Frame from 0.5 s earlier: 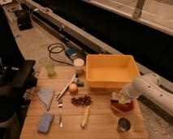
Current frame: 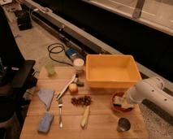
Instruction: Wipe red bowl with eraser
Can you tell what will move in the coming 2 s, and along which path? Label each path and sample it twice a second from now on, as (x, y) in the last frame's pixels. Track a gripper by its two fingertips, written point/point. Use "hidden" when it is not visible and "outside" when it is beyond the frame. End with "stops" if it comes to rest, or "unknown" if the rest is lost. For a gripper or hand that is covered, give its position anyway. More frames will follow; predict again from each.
black eraser: (123, 107) (123, 101) (118, 104) (122, 106) (122, 103)
robot's right gripper: (124, 102)/(124, 101) (124, 97)/(124, 96) (119, 100)/(119, 99) (124, 102)/(124, 101) (121, 99)/(121, 98)

